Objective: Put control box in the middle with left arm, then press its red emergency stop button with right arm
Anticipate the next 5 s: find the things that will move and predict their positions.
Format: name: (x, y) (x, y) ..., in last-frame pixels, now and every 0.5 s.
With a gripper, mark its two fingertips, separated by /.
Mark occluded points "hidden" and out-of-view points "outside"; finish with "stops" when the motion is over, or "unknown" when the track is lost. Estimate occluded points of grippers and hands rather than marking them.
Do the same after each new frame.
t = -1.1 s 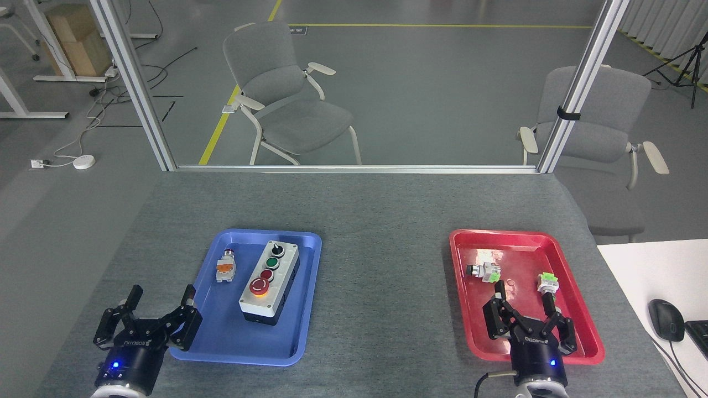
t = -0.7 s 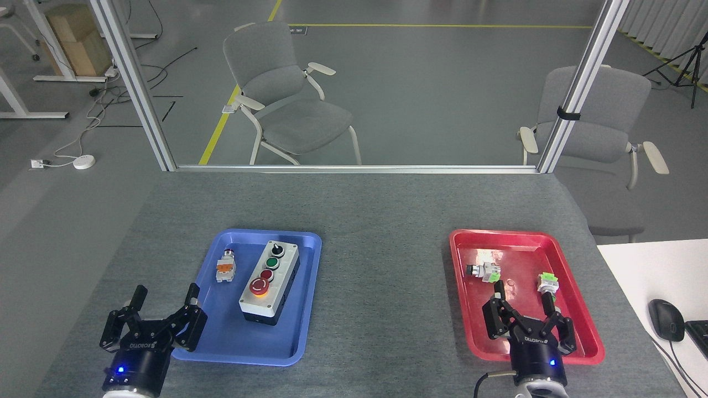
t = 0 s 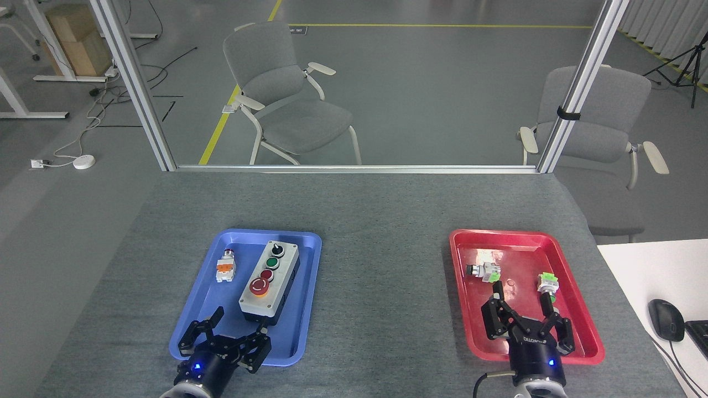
grey control box with buttons: (270, 282) (270, 281) (272, 278) (274, 277) (276, 275) (277, 269) (294, 242) (373, 265) (395, 286) (391, 295) (389, 300)
robot's left gripper: (223, 308)/(263, 316) (226, 303)/(265, 308) (237, 301)/(275, 307) (250, 296)/(289, 302) (255, 288)/(293, 292) (277, 285)/(277, 285) (277, 248)/(277, 248) (375, 283)/(375, 283) (389, 298)/(389, 298) (370, 300)/(395, 315) (366, 302)/(401, 324)

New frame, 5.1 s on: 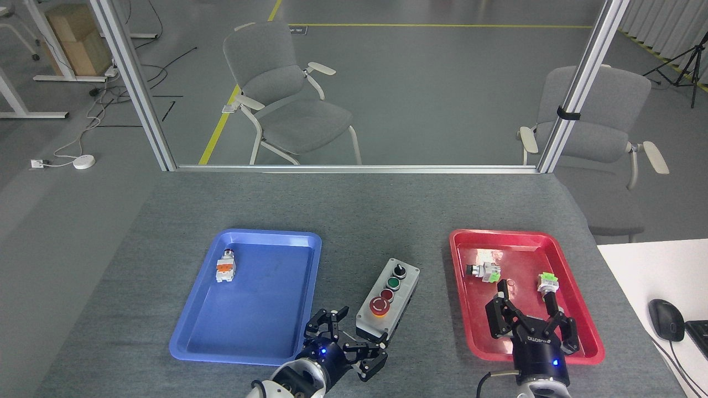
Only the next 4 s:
robot's left gripper: (352, 309)/(387, 331) (264, 305)/(304, 324) (177, 267)/(220, 270) (169, 267)/(210, 264) (164, 266)/(207, 260) (175, 273)/(218, 268) (205, 292)/(247, 290) stops
robot's right gripper: (545, 288)/(504, 279) (506, 290)/(506, 290) (447, 225)/(447, 225) (365, 261)/(365, 261) (361, 282)/(361, 282) (363, 290)/(363, 290) (430, 215)/(390, 215) (509, 276)/(467, 267) (526, 307)/(482, 296)

